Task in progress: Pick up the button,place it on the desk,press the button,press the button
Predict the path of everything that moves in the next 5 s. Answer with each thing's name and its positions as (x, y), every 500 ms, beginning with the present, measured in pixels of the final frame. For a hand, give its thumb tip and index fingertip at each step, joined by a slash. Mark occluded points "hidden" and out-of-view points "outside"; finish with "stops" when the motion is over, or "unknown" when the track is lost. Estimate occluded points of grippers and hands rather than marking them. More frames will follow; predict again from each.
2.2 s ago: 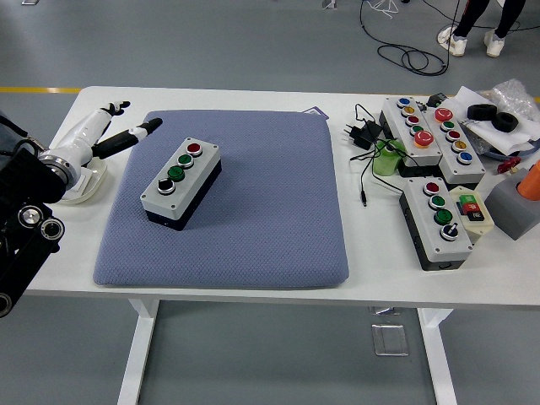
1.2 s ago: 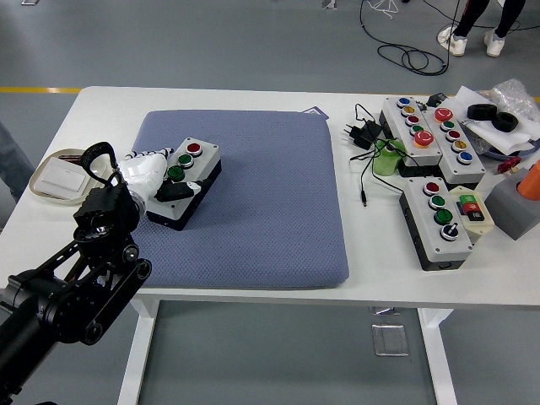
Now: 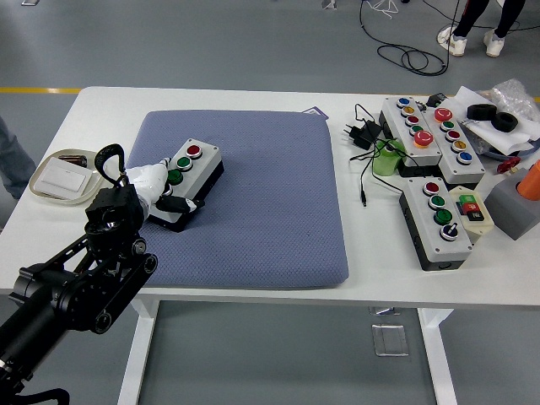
grey push-button control box: (182, 185) (182, 183) (182, 180) (219, 142) (244, 175) (239, 192) (231, 201) (229, 205) stops
white and black robot hand: (203, 203)/(170, 160) (194, 198)/(167, 161) (193, 193)/(167, 157) (216, 166)/(205, 116) (234, 197)/(246, 147) (230, 211)/(243, 164) (223, 219)/(238, 172) (217, 224)/(241, 175) (214, 216)/(245, 163) (220, 187)/(251, 134) (220, 164)/(243, 145)

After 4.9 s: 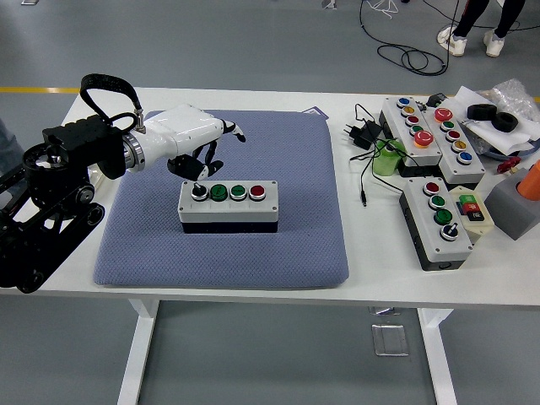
white and black robot hand: (220, 164)/(244, 140) (219, 168)/(241, 163) (216, 183)/(237, 179) (221, 193)/(240, 189) (222, 196)/(239, 190) (224, 192)/(245, 186) (237, 194)/(258, 190) (235, 195)/(260, 187) (237, 149)/(249, 120) (218, 84)/(210, 45) (165, 77)/(167, 72)

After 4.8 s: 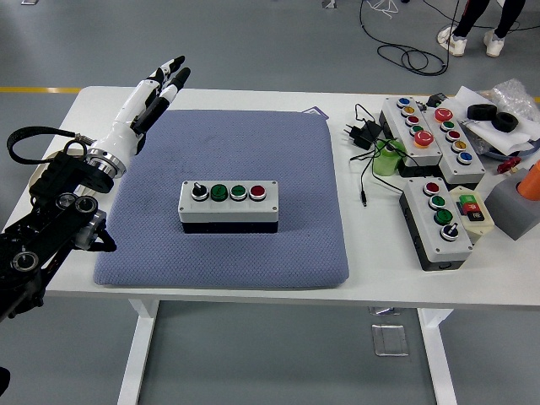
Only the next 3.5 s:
white and black robot hand: (187, 71)/(183, 58) (132, 87)/(143, 92) (114, 94)/(130, 96) (111, 81)/(130, 80) (114, 78)/(135, 77) (109, 78)/(131, 76) (104, 75)/(127, 73) (104, 75)/(127, 73)

